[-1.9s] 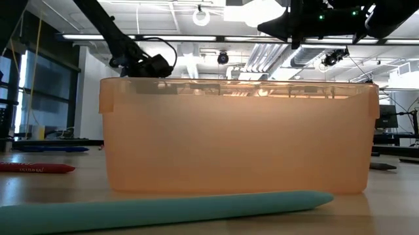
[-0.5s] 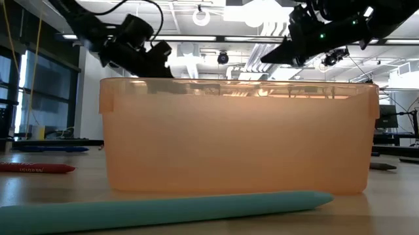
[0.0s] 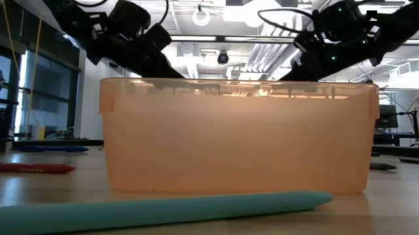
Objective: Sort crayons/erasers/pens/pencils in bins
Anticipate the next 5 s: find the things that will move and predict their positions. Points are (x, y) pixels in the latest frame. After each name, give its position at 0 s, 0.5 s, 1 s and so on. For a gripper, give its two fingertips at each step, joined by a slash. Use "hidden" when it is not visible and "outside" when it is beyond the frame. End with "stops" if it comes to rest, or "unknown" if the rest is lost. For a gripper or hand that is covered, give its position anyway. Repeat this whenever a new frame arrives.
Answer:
red crayon: (35, 168) (35, 168) (35, 168) (35, 168) (36, 168) (50, 140) (116, 74) (213, 26) hidden hidden hidden
robot's left gripper: (190, 83)/(190, 83) (152, 95)/(151, 95) (105, 102)/(104, 101) (45, 138)/(33, 137) (43, 174)/(35, 177) (52, 148)/(51, 148) (139, 61)/(139, 60) (226, 52)/(226, 52) (258, 103)/(258, 102) (245, 136)/(246, 136) (242, 140)/(244, 139)
robot's right gripper: (270, 87)/(270, 87) (276, 66)/(276, 66) (276, 66)/(276, 66) (275, 56)/(275, 56) (274, 49)/(274, 49) (273, 44)/(273, 44) (273, 41)/(273, 41) (273, 37)/(273, 37) (273, 36)/(273, 36) (273, 32)/(273, 32) (273, 31)/(273, 31)

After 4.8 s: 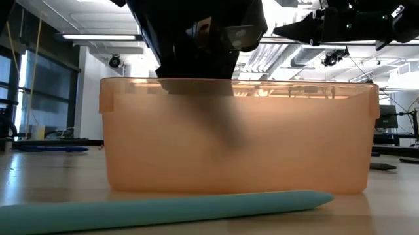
robot's left gripper: (243, 140)/(245, 140) (241, 112)/(244, 108) (221, 64)/(221, 64) (202, 66)/(202, 66) (180, 75)/(180, 75) (164, 74)/(164, 74) stops
robot's right gripper: (273, 31)/(273, 31) (273, 31)/(273, 31) (272, 33)/(272, 33) (266, 51)/(266, 51) (270, 70)/(270, 70) (308, 87)/(308, 87) (380, 109)/(380, 109) outside outside outside outside

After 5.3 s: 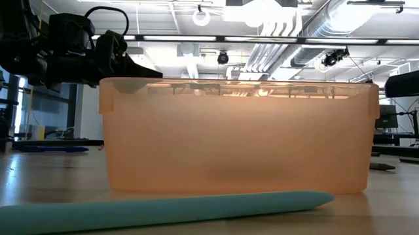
robot's left gripper: (163, 76)/(163, 76) (163, 76)/(163, 76) (163, 76)/(163, 76) (163, 76)/(163, 76) (163, 76)/(163, 76) (163, 80)/(163, 80) (163, 81)/(163, 81) (163, 81)/(163, 81) (171, 87)/(171, 87) (164, 113)/(164, 113) (9, 99)/(9, 99)
robot's right gripper: outside outside (331, 91)/(331, 91) (270, 105)/(270, 105) (272, 138)/(272, 138) (270, 134)/(273, 133) (266, 133)/(271, 133) (266, 127)/(270, 127) (264, 87)/(264, 87) (282, 67)/(282, 67) (283, 67)/(283, 67)

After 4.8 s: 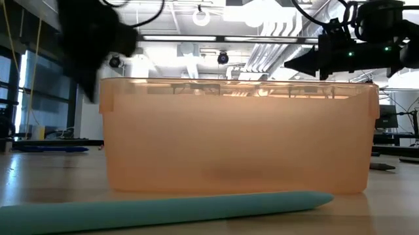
blue pencil: hidden hidden hidden hidden hidden (10, 157) (17, 158) (17, 158) (17, 158) (19, 157) (33, 148)
robot's left gripper: (95, 102)/(95, 102) outside outside outside outside outside (13, 129)/(13, 129) outside outside outside (15, 149)/(15, 149)

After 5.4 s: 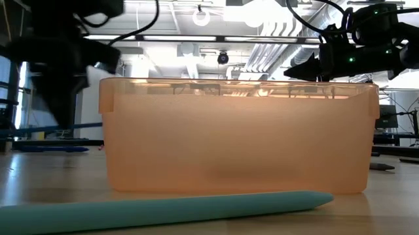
robot's left gripper: (78, 126)/(78, 126) (146, 86)/(146, 86) (160, 101)/(160, 102) (154, 123)/(155, 123) (152, 131)/(152, 131) (153, 130)/(154, 131) (162, 91)/(162, 92) (144, 102)/(144, 102) (138, 136)/(135, 137) (142, 143)/(139, 145) (135, 151)/(133, 152)

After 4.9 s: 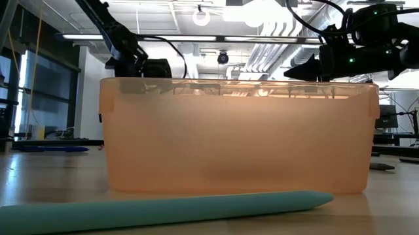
dark crayon: hidden hidden (126, 118) (132, 77) (169, 47) hidden hidden hidden hidden hidden hidden
robot's left gripper: (136, 151)/(133, 152) (131, 148)/(131, 148) (135, 123)/(135, 123) (152, 83)/(152, 82) (182, 38)/(182, 36) (232, 82)/(233, 81) (246, 116)/(247, 116) (237, 101)/(241, 99) (256, 71)/(256, 71) (231, 53)/(231, 53) (200, 50)/(200, 50)
robot's right gripper: (282, 74)/(282, 74) (282, 74)/(282, 74) (282, 74)/(282, 74) (282, 73)/(282, 73) (282, 73)/(282, 73) (281, 70)/(281, 70) (286, 71)/(286, 71) (299, 79)/(299, 79) (304, 62)/(304, 62) (303, 68)/(303, 68) (292, 74)/(292, 74)

